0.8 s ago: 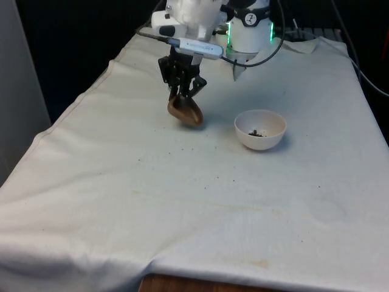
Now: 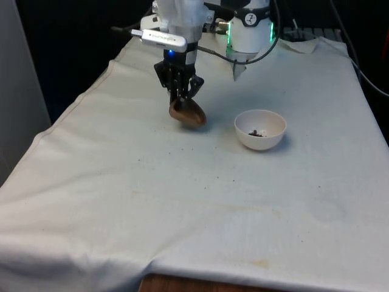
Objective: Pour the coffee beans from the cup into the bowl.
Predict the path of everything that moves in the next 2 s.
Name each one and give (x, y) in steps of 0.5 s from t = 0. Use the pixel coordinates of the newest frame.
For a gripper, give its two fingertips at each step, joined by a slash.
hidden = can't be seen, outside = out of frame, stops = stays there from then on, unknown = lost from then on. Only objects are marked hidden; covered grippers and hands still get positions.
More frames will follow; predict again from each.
brown wooden cup: (188, 113) (191, 112) (190, 118) (190, 120) (190, 122)
black robot gripper: (173, 105)/(181, 105) (176, 106)/(183, 106) (174, 114)/(180, 114) (166, 108)/(186, 111) (159, 103)/(191, 109)

